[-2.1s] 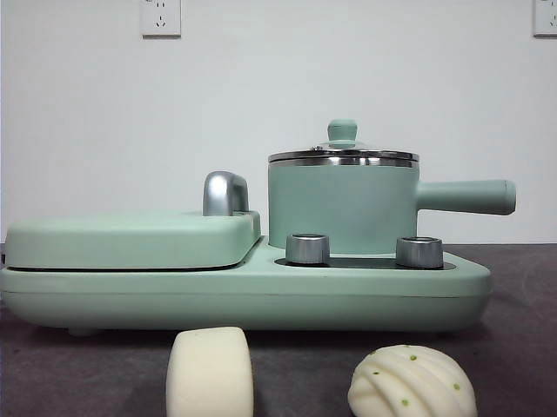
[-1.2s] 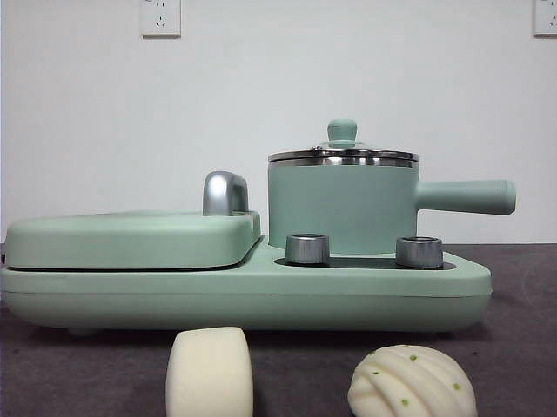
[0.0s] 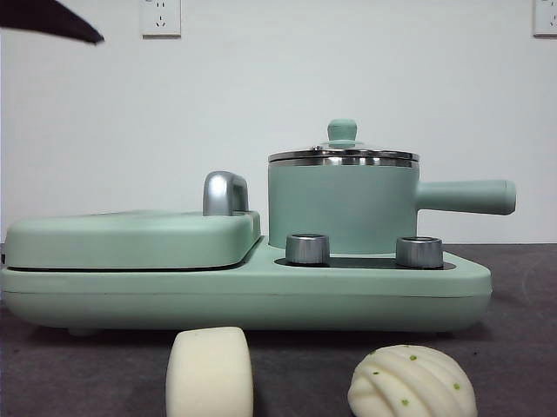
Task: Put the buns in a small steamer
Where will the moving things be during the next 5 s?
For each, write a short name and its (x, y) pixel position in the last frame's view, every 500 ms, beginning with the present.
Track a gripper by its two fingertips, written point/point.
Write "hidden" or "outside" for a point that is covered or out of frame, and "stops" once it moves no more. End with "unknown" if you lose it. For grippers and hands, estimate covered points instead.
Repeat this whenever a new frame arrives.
glass lid with green knob: (343, 147) (343, 147) (343, 147) (343, 147) (343, 147) (343, 147) (343, 146) (334, 131) (262, 124) (188, 115) hidden
plain white rectangular bun: (210, 376) (210, 376) (210, 376) (210, 376) (210, 376) (210, 376) (210, 376) (210, 376) (210, 376) (210, 376) (215, 338)
left gripper: (102, 40)/(131, 0) (147, 77)/(192, 6) (188, 107)/(240, 53) (239, 111)/(293, 76) (287, 112)/(338, 87) (317, 133)/(359, 118) (330, 138)/(356, 134) (321, 117)/(347, 112) (251, 111)/(275, 107) (173, 102)/(196, 99) (155, 104)/(179, 100)
right gripper: outside outside outside outside outside outside outside outside outside (217, 155)/(337, 205) (148, 329)/(276, 318)

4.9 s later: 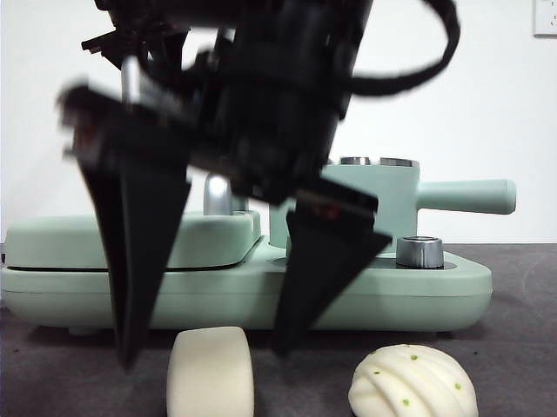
glass lid with green knob: hidden (159, 118) (157, 118) (157, 118) (157, 118) (161, 118) (174, 117) stops
plain white rectangular bun: (210, 376) (228, 243) (315, 100) hidden hidden hidden hidden hidden hidden hidden hidden
swirled bun with green specks: (413, 387) (413, 387) (413, 387) (413, 387) (413, 387) (413, 387) (413, 387) (413, 387) (413, 383) (404, 328) (380, 212)
left gripper: (157, 103)/(180, 100) (151, 104)/(176, 101) (149, 105)/(172, 102) (149, 105)/(172, 102) (149, 105)/(172, 102) (153, 105)/(177, 102) (166, 103)/(190, 100) stops
right gripper: (127, 367)/(281, 354) (199, 236)/(262, 224) (304, 94)/(333, 92) (316, 175)/(335, 174) (290, 177)/(355, 180) (287, 41)/(352, 69) (453, 88)/(545, 93) (392, 280)/(486, 274) (377, 369)/(454, 354) (386, 326)/(434, 309) (362, 206)/(395, 201)

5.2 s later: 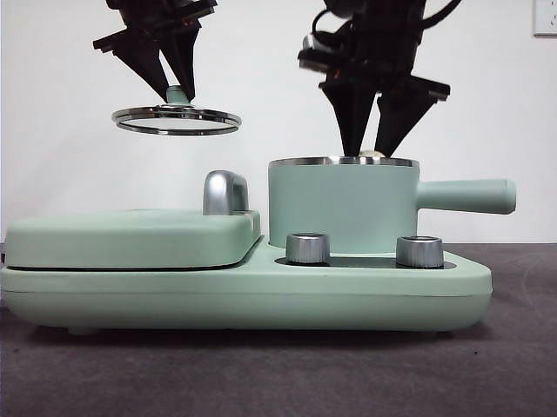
glass lid with green knob: (177, 116) (177, 116) (189, 115) (236, 108) (305, 96) (351, 98) (345, 132) (344, 148) stops
left gripper: (169, 102)/(192, 100) (169, 102)/(193, 100) (180, 101)/(204, 98) (225, 93)/(251, 89) (290, 80)/(319, 74) (334, 84)/(363, 74) (331, 119)/(359, 113) (329, 140)/(359, 135) (314, 105)/(367, 85) (296, 55)/(373, 17) outside
right gripper: (353, 162)/(381, 161) (341, 170)/(392, 172) (399, 69)/(455, 72) outside outside outside outside outside outside outside outside

